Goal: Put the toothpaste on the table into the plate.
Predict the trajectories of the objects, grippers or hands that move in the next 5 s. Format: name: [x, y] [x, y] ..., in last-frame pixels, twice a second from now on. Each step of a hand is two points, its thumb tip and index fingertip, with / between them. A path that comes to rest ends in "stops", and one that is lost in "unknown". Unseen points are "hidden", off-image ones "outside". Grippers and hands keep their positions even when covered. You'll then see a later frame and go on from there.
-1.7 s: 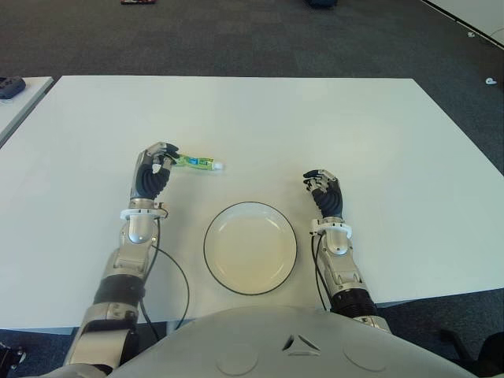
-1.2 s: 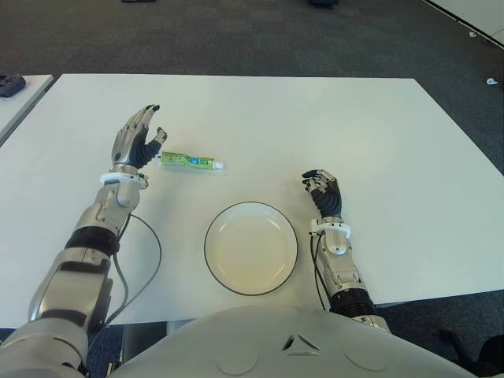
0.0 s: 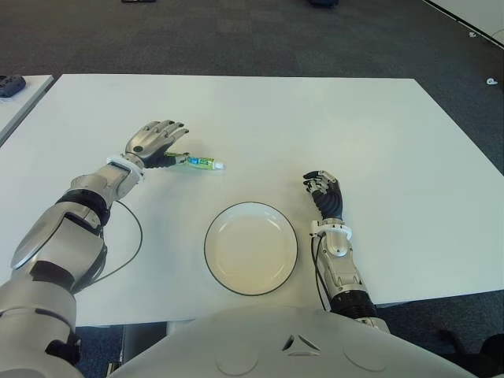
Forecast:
left robot hand: [189, 154]/[189, 131] [193, 180]/[200, 156] [194, 186]/[204, 162] [193, 182]/[200, 160] [191, 178]/[197, 159] [191, 177]/[196, 160] [190, 170]/[195, 157] [189, 163]/[193, 153] stops

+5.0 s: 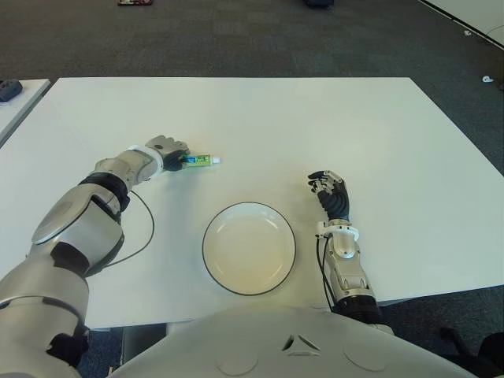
green toothpaste tube: [187, 161] [187, 161] [187, 159] [187, 154] [187, 154] [196, 143] [220, 160] [240, 179] [253, 211] [256, 233] [255, 237]
left robot hand: [186, 162]/[189, 154] [185, 161]/[188, 152] [183, 158]/[186, 150] [182, 155]/[184, 148] [183, 154]/[186, 148] [194, 145]/[196, 135] [216, 163]/[221, 150] [235, 184]/[243, 168] [246, 215]/[258, 200] [248, 236]/[264, 223] [248, 236]/[260, 226]

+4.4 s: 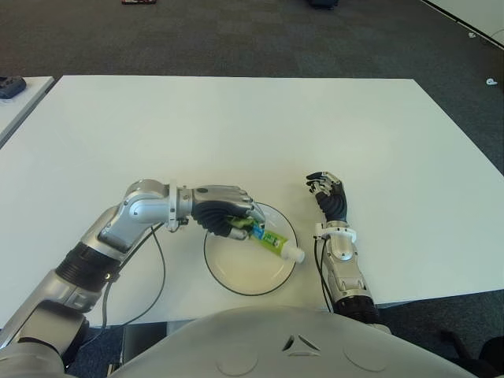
green toothpaste tube: [257, 232] [255, 236] [253, 240] [258, 236] [255, 237] [251, 238] [252, 237] [250, 240] stops
left robot hand: [248, 235]/[265, 222] [248, 236]/[261, 225] [248, 237]/[258, 228] [250, 235]/[263, 225] [247, 236]/[269, 224] [243, 243]/[275, 223] [242, 254]/[280, 220] [246, 241]/[278, 202] [243, 193]/[259, 146] [214, 152]/[210, 107] [187, 139]/[170, 102]

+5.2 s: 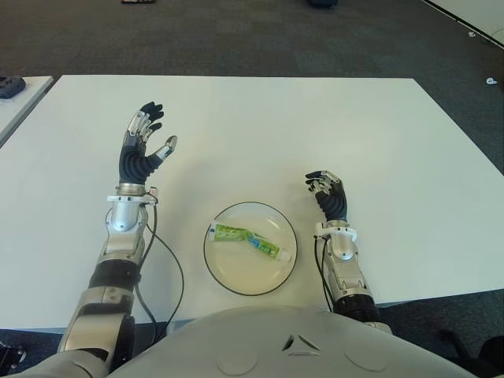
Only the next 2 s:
left robot hand: [175, 137]/[154, 103] [177, 151]/[164, 130] [179, 163]/[171, 149] [183, 170]/[178, 159] [184, 171]/[179, 161]

